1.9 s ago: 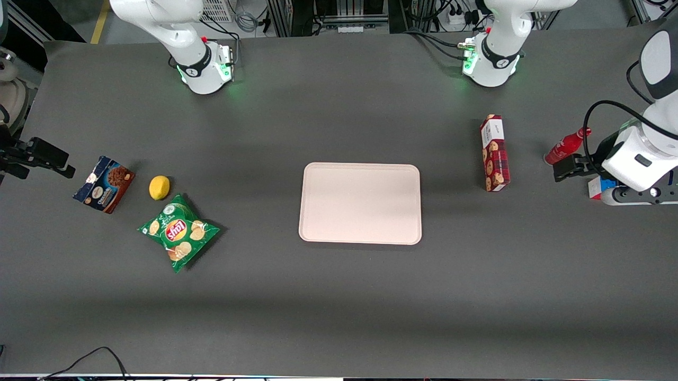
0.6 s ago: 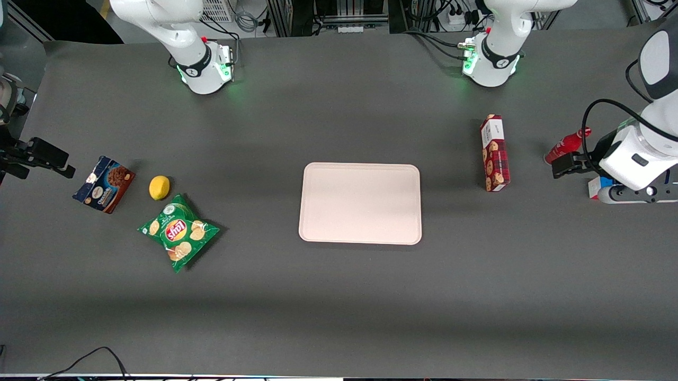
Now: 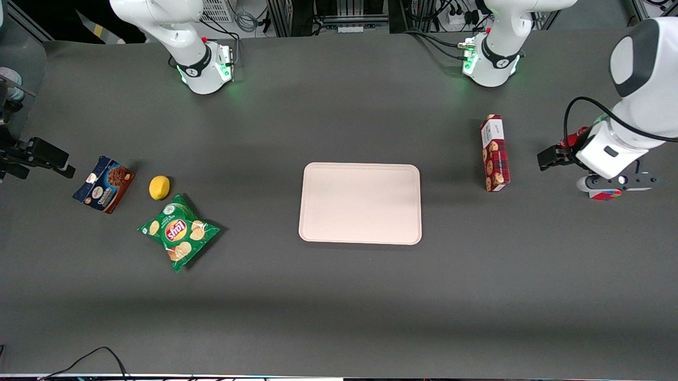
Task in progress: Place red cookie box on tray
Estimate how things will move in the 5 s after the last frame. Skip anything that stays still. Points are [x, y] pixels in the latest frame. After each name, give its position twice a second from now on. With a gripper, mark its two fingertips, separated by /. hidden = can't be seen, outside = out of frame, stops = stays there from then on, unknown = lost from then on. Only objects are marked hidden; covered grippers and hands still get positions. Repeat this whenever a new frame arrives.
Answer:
red cookie box: [494, 153] [494, 153] [494, 153] [494, 153] [494, 153] [494, 153] [494, 153] [499, 152] [508, 151] [512, 149] [483, 143]
gripper: [542, 167]/[582, 165] [529, 160]/[565, 159] [513, 162]/[545, 162] [501, 168]/[531, 169] [490, 165]/[519, 167] [485, 162]/[513, 164] [483, 165]/[510, 167] [488, 166]/[502, 168] [492, 169]/[503, 170] [513, 164]/[526, 165] [528, 160]/[543, 161]

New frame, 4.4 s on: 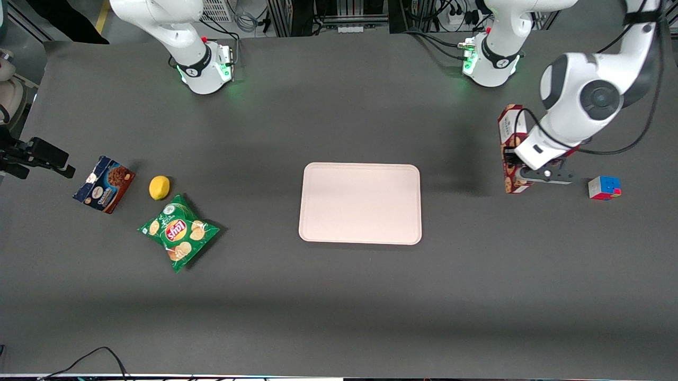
red cookie box: [515, 149] [486, 143] [458, 138] [427, 138] [398, 160] [400, 178] [402, 191] [402, 196] [402, 200] stops
gripper: [510, 165]/[522, 166] [528, 160]/[543, 161] [489, 156]/[504, 156] [415, 152]/[429, 153] [393, 176]/[406, 177] [386, 194]/[398, 195] [397, 207]/[409, 208] [397, 213]/[409, 214] [396, 215]/[407, 216] [391, 215]/[416, 217] [389, 216]/[418, 218]

